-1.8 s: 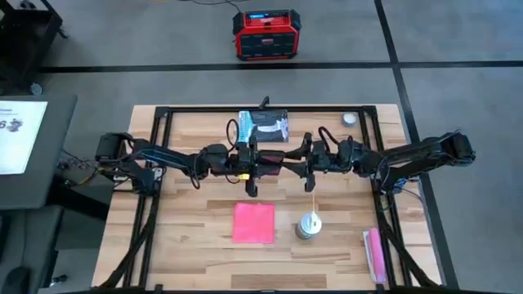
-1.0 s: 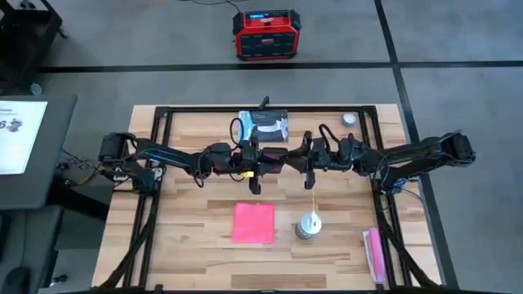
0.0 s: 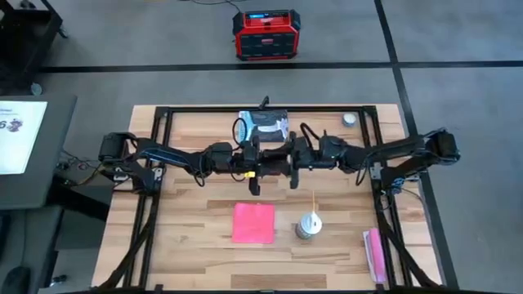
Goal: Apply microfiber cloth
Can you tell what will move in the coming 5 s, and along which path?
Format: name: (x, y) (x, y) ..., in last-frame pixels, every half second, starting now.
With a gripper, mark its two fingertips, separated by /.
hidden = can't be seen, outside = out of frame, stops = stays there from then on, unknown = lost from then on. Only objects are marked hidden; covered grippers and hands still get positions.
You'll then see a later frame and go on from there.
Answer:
right gripper: (263, 154)/(264, 160) (265, 157)/(266, 162) (266, 159)/(266, 163) (266, 161)/(266, 164) (266, 162)/(266, 165) (267, 161)/(268, 164) (269, 160)/(269, 163) (269, 160)/(270, 163) (273, 154)/(274, 163) (285, 145)/(284, 160) (306, 153)/(304, 159)

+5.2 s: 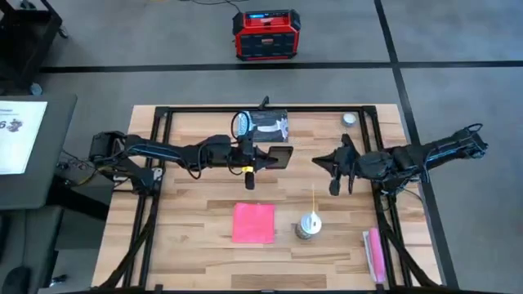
dark smartphone: (278, 158) (282, 157) (289, 156) (297, 155) (297, 154) (298, 156) (302, 160) (306, 164) stops
left gripper: (278, 159)/(277, 163) (283, 158)/(282, 162) (290, 158)/(289, 161) (297, 157)/(296, 160) (297, 156)/(297, 159) (298, 158)/(297, 161) (302, 162)/(301, 165) (306, 166)/(305, 169) stops
right gripper: (312, 159)/(311, 161) (319, 181)/(319, 183) (315, 196)/(315, 198) (311, 210)/(312, 212) (315, 207)/(315, 210) (315, 207)/(316, 209) (315, 208)/(317, 210) (315, 208)/(317, 211) stops

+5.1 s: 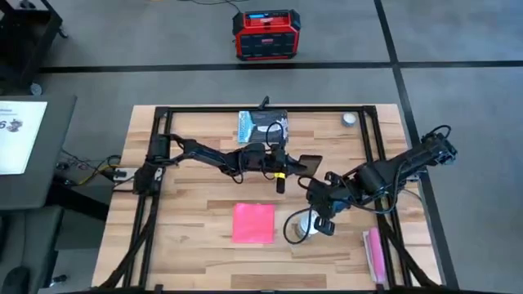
dark smartphone: (306, 165) (306, 165) (304, 164) (300, 164) (297, 163) (295, 163) (295, 163) (300, 163) (304, 165) stops
left gripper: (306, 167)/(306, 170) (306, 167)/(306, 170) (304, 166)/(303, 169) (301, 165)/(300, 169) (298, 165)/(297, 168) (296, 165)/(295, 168) (297, 166)/(296, 169) (301, 164)/(300, 167) (305, 167)/(304, 170) stops

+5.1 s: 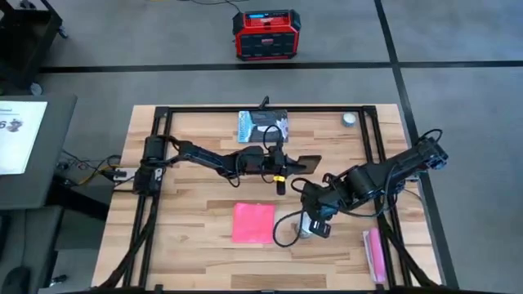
dark smartphone: (306, 165) (306, 166) (293, 163) (279, 161) (257, 158) (246, 158) (235, 158) stops
left gripper: (306, 167)/(306, 170) (306, 167)/(306, 171) (294, 165)/(293, 168) (280, 163)/(280, 166) (259, 160)/(259, 163) (248, 160)/(248, 163) (238, 160)/(238, 163) stops
right gripper: (308, 213)/(310, 216) (306, 212)/(308, 215) (306, 210)/(307, 212) (302, 206)/(302, 209) (287, 194)/(288, 199) (271, 198)/(273, 206) (255, 201)/(258, 212) (248, 203)/(253, 220) (246, 206)/(252, 228) (245, 210)/(251, 231) (246, 214)/(252, 231)

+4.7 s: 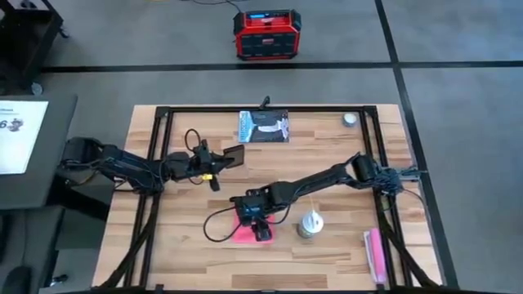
dark smartphone: (230, 158) (231, 158) (230, 158) (231, 160) (231, 170) stops
pink microfiber cloth: (253, 223) (253, 224) (249, 225) (235, 219) (232, 197) (235, 188) (235, 186) (233, 182) (231, 177) stops
left gripper: (234, 159)/(234, 163) (235, 159)/(235, 163) (234, 160)/(234, 163) (235, 163)/(235, 166) (235, 173)/(234, 176) stops
right gripper: (246, 211)/(252, 232) (247, 216)/(252, 231) (244, 222)/(246, 227) (235, 216)/(236, 219) (234, 196)/(234, 200) (237, 187)/(237, 190) (236, 185)/(235, 189) (235, 181)/(234, 184) (233, 176)/(232, 180) stops

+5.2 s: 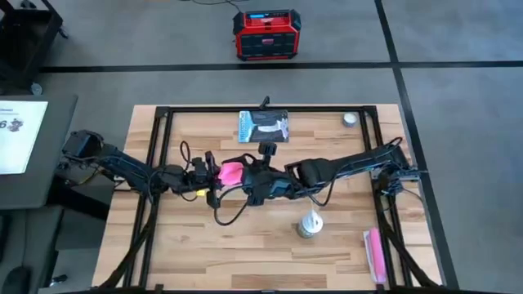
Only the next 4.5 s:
pink microfiber cloth: (234, 174) (236, 173) (237, 181) (242, 189) (246, 216) (249, 234) (246, 224) stops
right gripper: (235, 173)/(235, 176) (237, 173)/(236, 176) (238, 180)/(237, 183) (242, 189)/(241, 192) (246, 212)/(246, 216) (249, 229)/(249, 232) (246, 220)/(248, 224) (240, 216)/(244, 228) (248, 208)/(252, 225) (276, 195)/(278, 213)

